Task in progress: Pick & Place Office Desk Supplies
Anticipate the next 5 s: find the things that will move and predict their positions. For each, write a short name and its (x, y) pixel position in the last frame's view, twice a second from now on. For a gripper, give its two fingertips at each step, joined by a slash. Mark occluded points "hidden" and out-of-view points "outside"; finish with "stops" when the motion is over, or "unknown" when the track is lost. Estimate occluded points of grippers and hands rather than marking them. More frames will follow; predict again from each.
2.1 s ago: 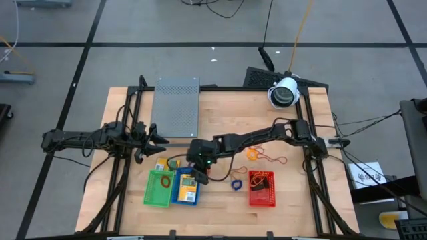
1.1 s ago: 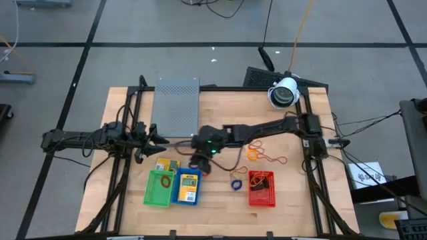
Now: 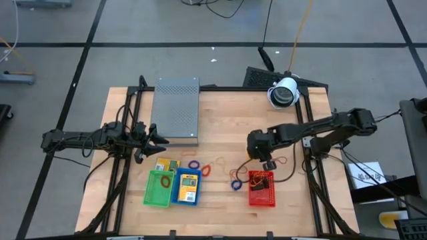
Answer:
yellow coil hair tie: (252, 155) hidden (252, 155) hidden hidden hidden hidden hidden (175, 176) (154, 191) (144, 194)
robot's right gripper: (255, 157)/(254, 153) (252, 159)/(250, 155) (252, 157)/(251, 153) (252, 159)/(252, 155) (252, 160)/(251, 156) (248, 157)/(248, 157) (237, 150)/(237, 150) (218, 153)/(218, 153) (184, 178)/(184, 178) (153, 198)/(153, 198) (151, 195)/(151, 195)

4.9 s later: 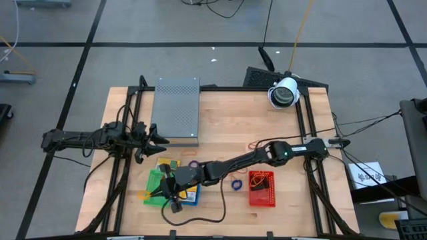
yellow coil hair tie: (143, 195) (145, 187) (152, 186) (156, 184) (159, 191) stops
robot's right gripper: (151, 196)/(151, 196) (151, 188)/(151, 188) (158, 186)/(158, 186) (161, 186)/(160, 185) (162, 187)/(162, 183) (163, 190)/(163, 186) (169, 191)/(168, 186) (190, 185)/(189, 181) (220, 174)/(220, 170) (238, 200)/(236, 197) (238, 198)/(237, 194)

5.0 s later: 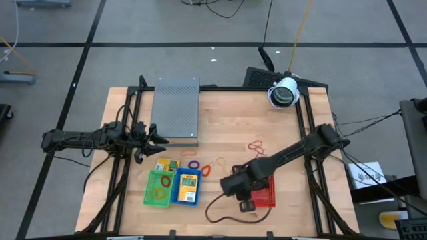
thin red rubber band: (238, 173) (238, 173) hidden hidden hidden hidden hidden hidden (243, 187) (256, 189) (257, 191)
robot's right gripper: (238, 198)/(237, 194) (237, 201)/(237, 197) (238, 190)/(238, 186) (238, 188)/(238, 185) (237, 186)/(237, 183) (237, 185)/(237, 185) (237, 185)/(237, 185) (241, 180)/(241, 180) (265, 184)/(265, 184) (274, 184)/(274, 184) (267, 192)/(267, 192)

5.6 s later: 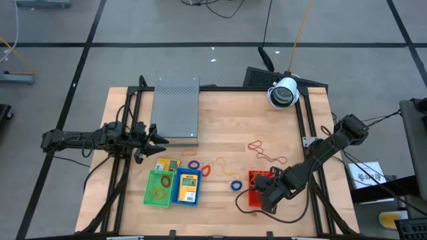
blue coil hair tie: (236, 185) (236, 185) (236, 185) (236, 185) hidden hidden hidden hidden hidden hidden (226, 181)
robot's right gripper: (265, 193)/(265, 193) (264, 194)/(265, 192) (265, 194)/(266, 190) (251, 199)/(251, 194) (240, 205)/(239, 201) (237, 195)/(235, 191) (238, 190)/(237, 186) (238, 189)/(237, 185) (237, 190)/(236, 186) (236, 189)/(236, 188) (231, 185)/(231, 185)

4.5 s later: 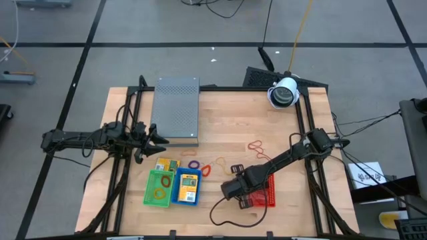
blue coil hair tie: hidden (226, 181) (214, 184) (192, 186) (167, 186) (154, 184) (158, 180) (162, 181) (163, 184) stops
robot's right gripper: (236, 189)/(236, 188) (231, 185)/(231, 185) (219, 190)/(219, 190) (184, 184)/(184, 184) (155, 192)/(155, 192) (155, 184)/(155, 184) (161, 182)/(161, 182) (164, 183)/(164, 182) (164, 185)/(164, 182) (160, 192)/(159, 189) (173, 190)/(173, 187)

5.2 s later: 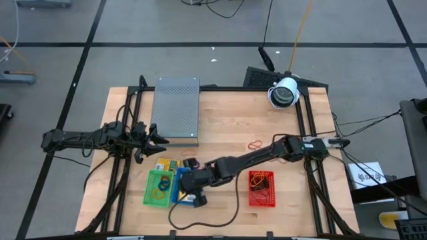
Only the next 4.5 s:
robot's right gripper: (183, 187)/(182, 184) (204, 182)/(203, 179) (215, 182)/(213, 180) (213, 171)/(212, 168) (212, 172)/(211, 170) (209, 173)/(208, 170) (208, 171)/(207, 168) (209, 174)/(208, 172) (210, 179)/(207, 174) (209, 176)/(206, 170)

